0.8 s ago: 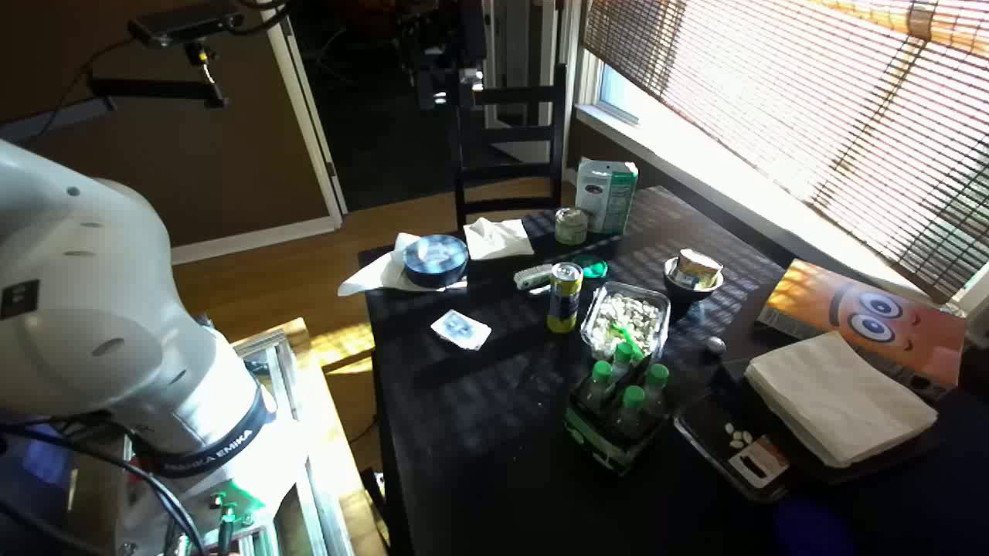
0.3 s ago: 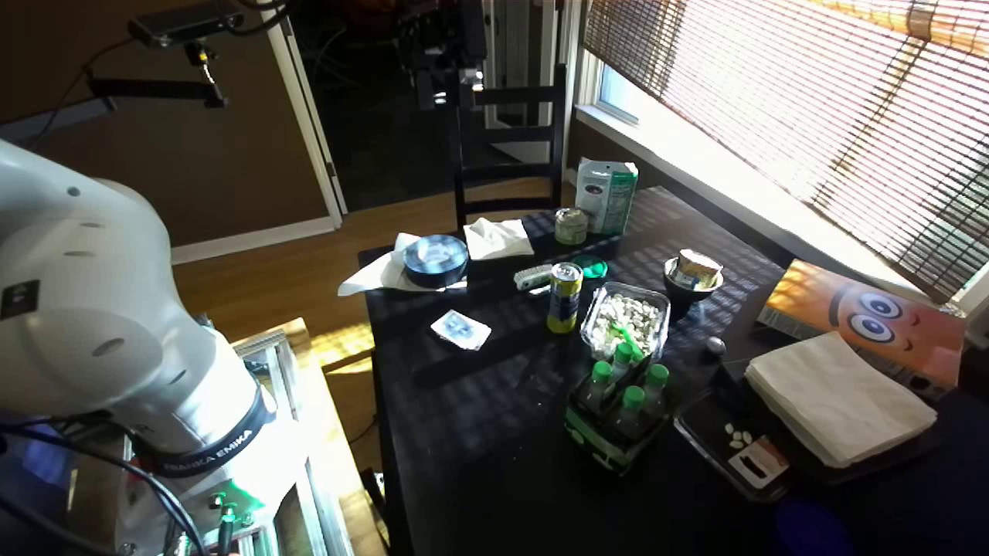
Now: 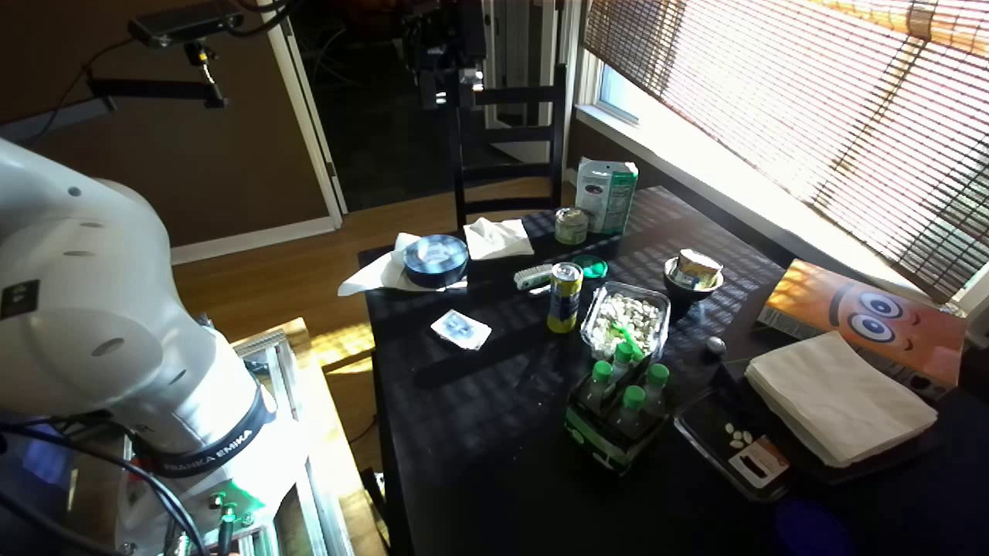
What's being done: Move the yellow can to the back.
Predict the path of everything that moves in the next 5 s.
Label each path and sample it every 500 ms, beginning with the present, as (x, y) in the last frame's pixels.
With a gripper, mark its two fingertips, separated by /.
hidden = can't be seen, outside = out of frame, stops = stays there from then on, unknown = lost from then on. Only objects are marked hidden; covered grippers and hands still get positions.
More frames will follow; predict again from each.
yellow can: (564, 298) (564, 298) (564, 298) (564, 298) (564, 298) (564, 298) (564, 298) (564, 298) (561, 287) (572, 247) (582, 213)
gripper: (468, 106)/(435, 108) (511, 145)/(487, 137) (524, 190)/(503, 174) (546, 203)/(526, 183) (559, 260)/(544, 234) (561, 283)/(552, 255) (570, 289)/(562, 260) (571, 289)/(566, 270) (568, 280)/(562, 261) (577, 231)/(566, 214) (600, 188)/(584, 174)

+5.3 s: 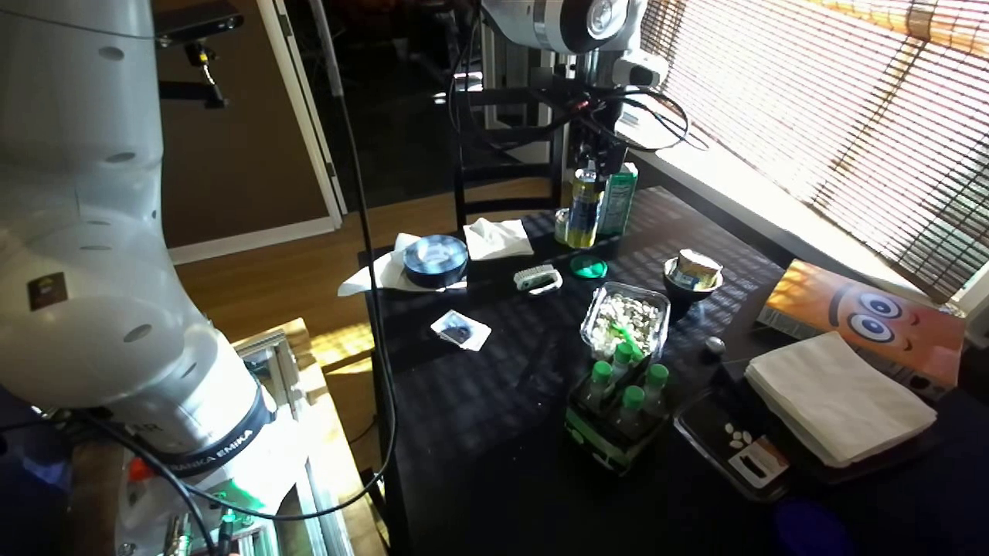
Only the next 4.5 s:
yellow can: (584, 208) (587, 209) (624, 198) (637, 205) (643, 214) (644, 229) (643, 240) (642, 244) stops
gripper: (600, 190)/(584, 177) (601, 192)/(585, 179) (640, 176)/(620, 167) (653, 184)/(632, 176) (658, 195)/(636, 188) (659, 214)/(638, 205) (659, 226)/(640, 215) (659, 235)/(640, 223) (661, 234)/(639, 221) (679, 187)/(648, 172)

